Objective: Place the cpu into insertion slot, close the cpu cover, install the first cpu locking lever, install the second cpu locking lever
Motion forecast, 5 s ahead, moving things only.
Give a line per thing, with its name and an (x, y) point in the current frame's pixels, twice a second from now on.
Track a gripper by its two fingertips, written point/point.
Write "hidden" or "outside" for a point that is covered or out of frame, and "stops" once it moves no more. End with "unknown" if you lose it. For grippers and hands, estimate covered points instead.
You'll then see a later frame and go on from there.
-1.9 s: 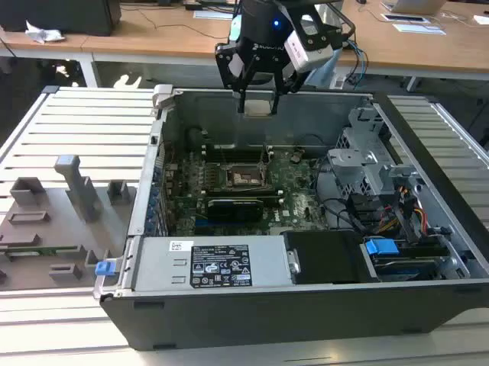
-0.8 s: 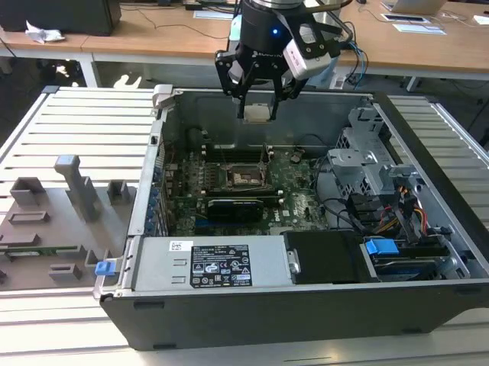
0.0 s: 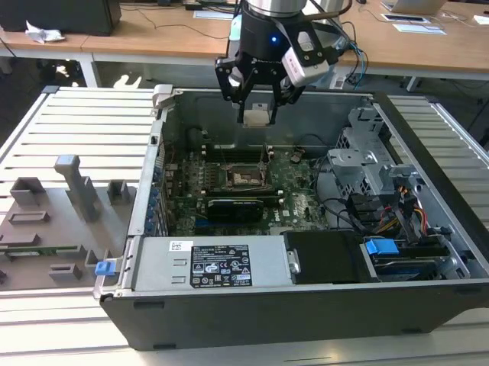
silver square CPU: (256, 118) (256, 121) (256, 123) (256, 124) (255, 125) (255, 127) (255, 129) (254, 132) (254, 135) (254, 137) (253, 139)
gripper: (269, 122)/(243, 121) (269, 125)/(242, 124) (268, 126)/(242, 125) (268, 127)/(242, 126) (268, 129)/(242, 128) (268, 130)/(242, 129) (267, 132)/(242, 131) (267, 135)/(242, 134) (267, 137)/(241, 136) (266, 140)/(241, 139) (266, 143)/(241, 142)

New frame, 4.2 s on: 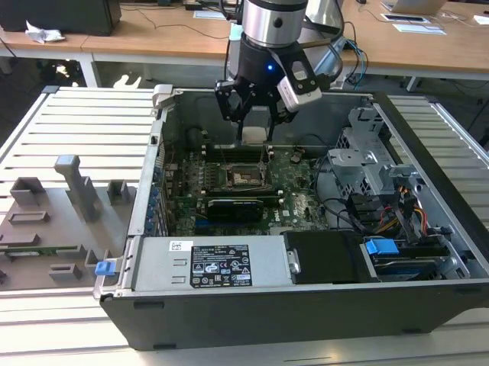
silver square CPU: (254, 136) (253, 138) (253, 140) (253, 142) (253, 144) (253, 146) (252, 148) (252, 151) stops
gripper: (266, 138)/(241, 137) (266, 142)/(241, 141) (266, 143)/(241, 142) (265, 146)/(241, 145) (265, 147)/(241, 146) (265, 149)/(240, 148) (264, 152)/(240, 151) (264, 154)/(240, 153) (263, 157)/(240, 156) (260, 158)/(237, 158) (259, 156)/(235, 156)

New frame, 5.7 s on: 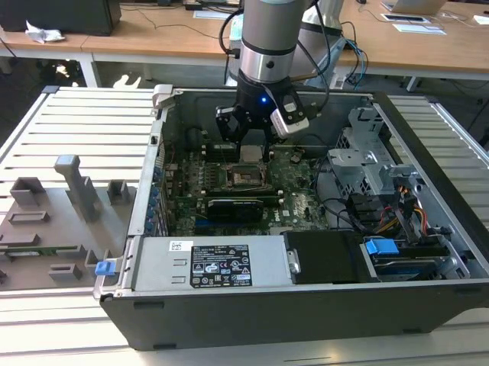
silver square CPU: (251, 154) (252, 154) (253, 155) (253, 155) (253, 156) (251, 159) (250, 162) stops
gripper: (262, 157)/(239, 156) (266, 157)/(244, 156) (268, 158)/(245, 157) (272, 158)/(250, 158) (265, 158)/(242, 158) (261, 161)/(239, 161) (261, 164)/(239, 164) stops

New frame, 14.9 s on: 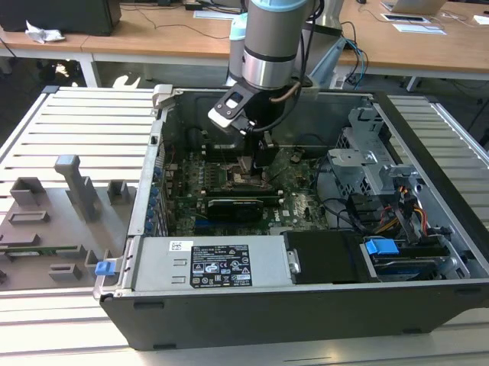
gripper: (255, 174)/(249, 159) (255, 174)/(250, 158) (255, 174)/(251, 158) (255, 174)/(252, 158) (255, 174)/(252, 158) (254, 174)/(253, 158) (255, 174)/(251, 159) (252, 174)/(249, 159) (247, 174)/(243, 159) stops

